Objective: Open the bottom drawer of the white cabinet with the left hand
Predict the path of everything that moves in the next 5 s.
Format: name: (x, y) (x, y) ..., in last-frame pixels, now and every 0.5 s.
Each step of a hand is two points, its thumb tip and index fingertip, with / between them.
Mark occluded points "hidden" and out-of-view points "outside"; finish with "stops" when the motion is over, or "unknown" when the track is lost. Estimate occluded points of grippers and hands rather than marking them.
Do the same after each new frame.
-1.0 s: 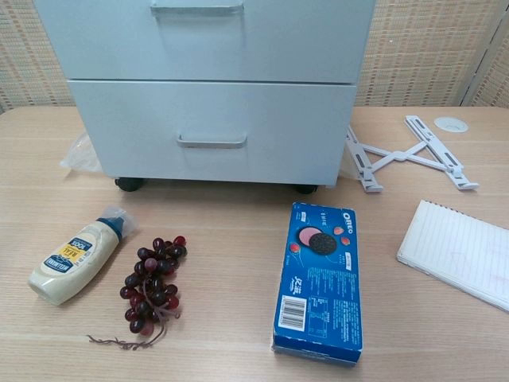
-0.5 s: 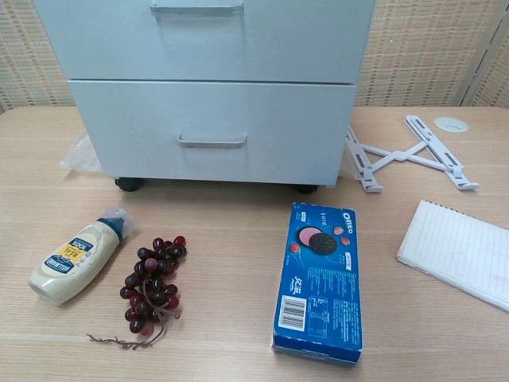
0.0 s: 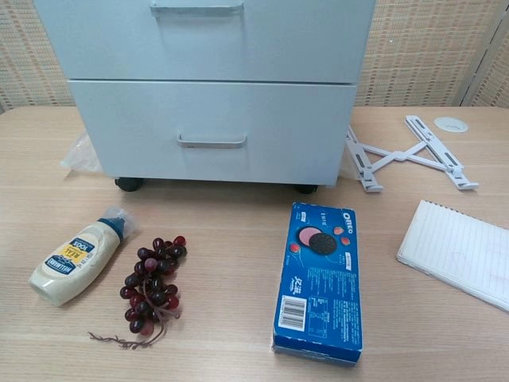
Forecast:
white drawer with handle: (216, 129) (216, 129) (216, 129) (216, 129) (216, 129) (215, 129) (214, 132) (213, 138) (212, 141) (211, 144) (210, 148)
left robot hand: outside (56, 134)/(102, 116) (120, 135)/(169, 111) (154, 144)/(196, 123) (174, 148)/(212, 132) (182, 152)/(218, 138) (178, 160)/(213, 145) (163, 170)/(202, 154) (150, 176)/(192, 160) (144, 182)/(187, 167) (134, 190)/(178, 174)

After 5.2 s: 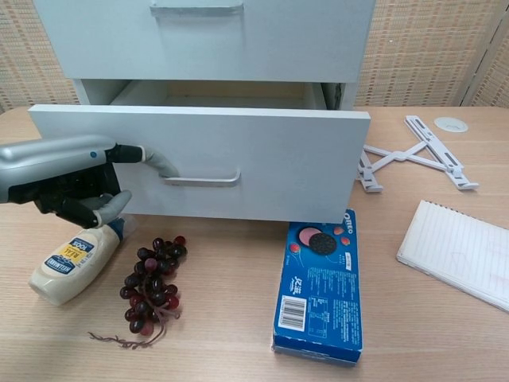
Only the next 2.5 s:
white drawer with handle: (209, 150) (207, 155) (205, 161) (205, 164) stops
left robot hand: (130, 193)/(175, 177) (120, 204)/(171, 188) (112, 215)/(166, 198) (105, 209)/(163, 189) (86, 165)/(145, 151) (37, 92)/(81, 112)

